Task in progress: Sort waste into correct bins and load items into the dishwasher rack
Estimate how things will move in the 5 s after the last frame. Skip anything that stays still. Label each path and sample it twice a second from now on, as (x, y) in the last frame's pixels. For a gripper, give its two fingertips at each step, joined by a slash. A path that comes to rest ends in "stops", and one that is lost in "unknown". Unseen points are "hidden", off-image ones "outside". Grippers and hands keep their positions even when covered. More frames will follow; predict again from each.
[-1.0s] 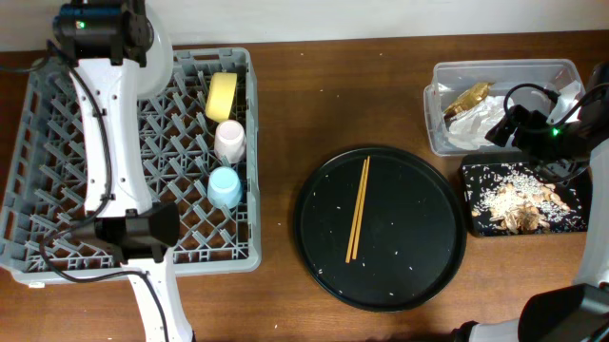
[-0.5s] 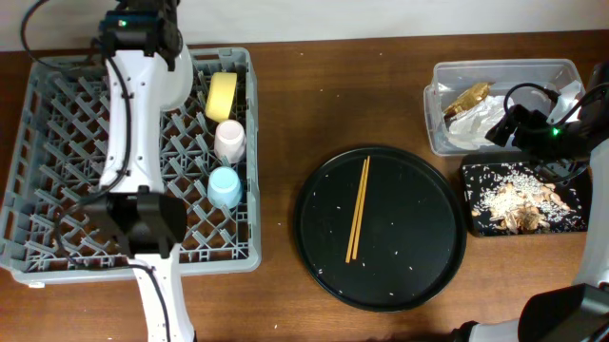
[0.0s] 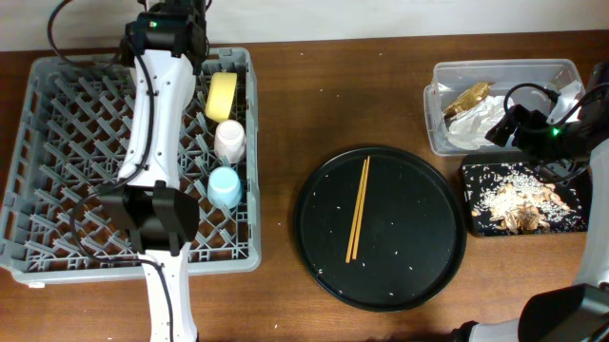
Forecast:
grey plate: (159, 74) (162, 83) (173, 89) stops
wooden chopstick: (356, 211) (356, 211) (356, 211) (350, 203) (340, 189) (330, 175) (170, 182) (199, 198) stops
wooden chopstick: (362, 207) (362, 207) (362, 207) (368, 209) (379, 212) (389, 215) (389, 215) (389, 215) (374, 200) (300, 144) (228, 162)
robot's left gripper: (129, 56)/(129, 56) (129, 65)/(129, 65) (142, 68)/(168, 77) (329, 141)/(358, 157) (353, 183)/(366, 190) (354, 139)/(354, 139) (170, 144)/(172, 144) (330, 152)/(355, 163) (383, 203)/(395, 213) (280, 88)/(280, 88) (172, 133)/(198, 133)
robot's right gripper: (487, 136)/(527, 164) (487, 136)/(527, 164) (487, 136)/(527, 164) (487, 138)/(527, 166) (486, 139)/(526, 168) (486, 141)/(525, 169) (485, 141)/(525, 170) (487, 142)/(527, 170) (485, 147)/(526, 176) stops

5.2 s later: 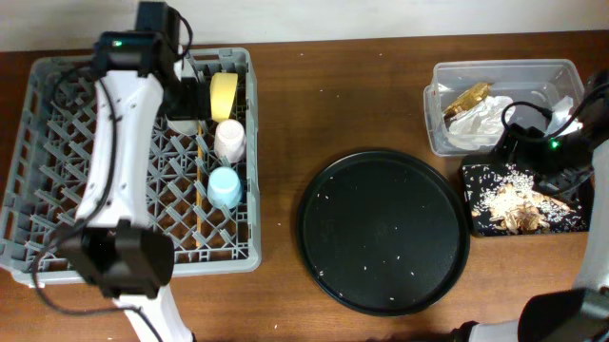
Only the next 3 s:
robot's left gripper: (148, 119)/(200, 117) (143, 107)/(198, 103) (143, 107)/(198, 103) (147, 61)/(202, 57) (143, 208)/(197, 204) (139, 223)/(192, 215) (139, 223)/(192, 215)
robot's right gripper: (487, 159)/(531, 185) (447, 191)/(508, 167) (410, 213)/(456, 204) stops

